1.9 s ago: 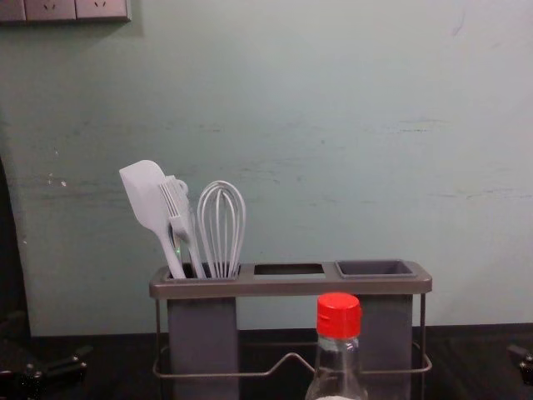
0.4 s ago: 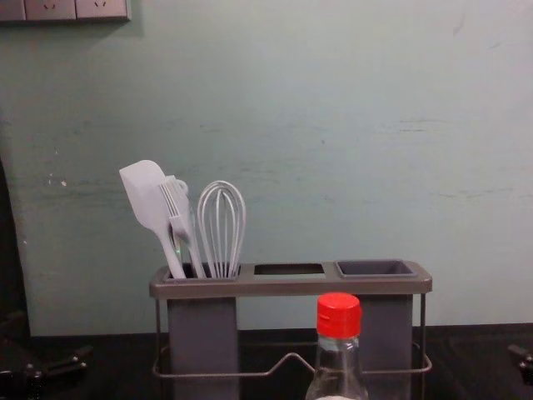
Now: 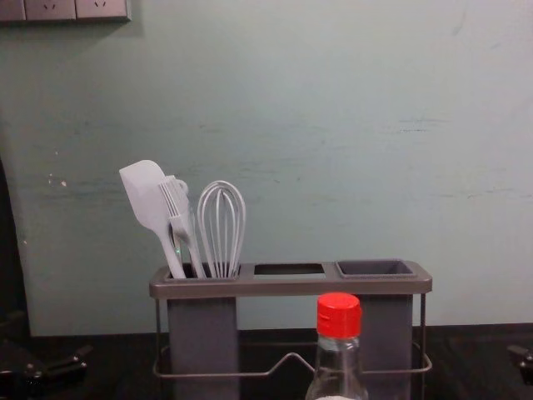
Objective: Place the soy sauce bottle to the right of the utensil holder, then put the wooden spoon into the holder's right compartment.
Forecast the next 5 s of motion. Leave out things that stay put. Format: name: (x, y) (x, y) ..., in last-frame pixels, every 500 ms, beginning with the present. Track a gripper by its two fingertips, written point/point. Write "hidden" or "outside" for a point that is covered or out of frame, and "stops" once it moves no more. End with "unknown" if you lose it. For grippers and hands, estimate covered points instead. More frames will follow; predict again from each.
soy sauce bottle with red cap: (337, 358) (337, 358) (337, 358) (337, 358) (337, 358) (337, 358) (337, 358) (337, 358) (344, 355) (375, 336) (407, 317)
robot's right gripper: (517, 356)/outside (517, 299)/outside (488, 226)/outside (406, 240)/(459, 209) (338, 330)/(390, 290) (313, 354)/(366, 314) (290, 332)/(344, 296) (285, 332)/(338, 295) (290, 327)/(324, 303) (302, 288)/(324, 276) (366, 230)/(386, 221)

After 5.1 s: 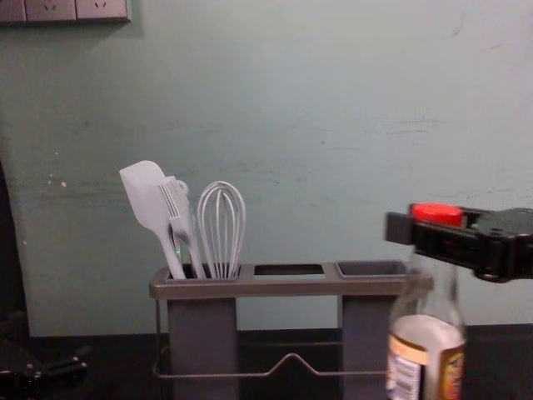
soy sauce bottle with red cap: (428, 315) (520, 312) (512, 318) (478, 329) (468, 333) (461, 334) (456, 334) (451, 335) stops
robot's right gripper: (388, 227)/(407, 218) (502, 221)/(520, 214) (502, 228)/(522, 223) (458, 248)/(477, 244) (446, 257)/(465, 253) (442, 257)/(461, 254) (435, 250)/(476, 243) (445, 223)/(496, 212) (462, 327)/(511, 296) (448, 395)/(498, 358) (449, 390)/(499, 354)

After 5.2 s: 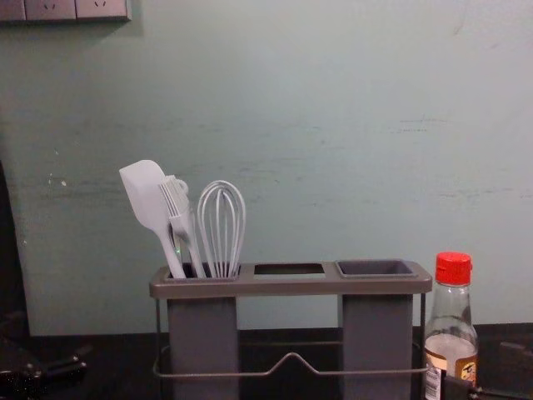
robot's right gripper: (449, 391)/(500, 355) outside outside outside outside outside outside outside outside outside outside

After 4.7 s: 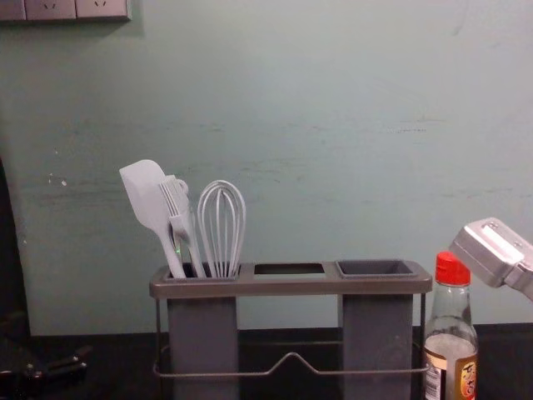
wooden spoon: hidden (427, 395) (460, 302) (485, 181) (483, 179) (483, 177) (471, 173) (427, 155) (382, 137) (355, 141) (353, 177)
robot's right gripper: outside outside (395, 297)/(438, 265) (422, 149)/(473, 126) (420, 139)/(474, 115) (421, 137)/(475, 114) (401, 120)/(454, 101) (334, 92)/(380, 80) (310, 61)/(356, 53) (305, 65)/(353, 57) (309, 107)/(358, 99)

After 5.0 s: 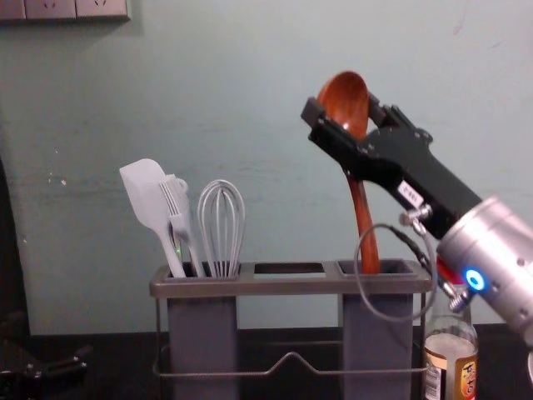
wooden spoon: (353, 177) (357, 214) (360, 252) (355, 265) stops
robot's right gripper: (309, 107)/(358, 99) (320, 150)/(368, 142) (321, 168)/(369, 159) (320, 132)/(379, 124) (418, 53)/(480, 47) (516, 60)/outside (527, 166)/outside outside outside (530, 295)/outside (523, 306)/outside

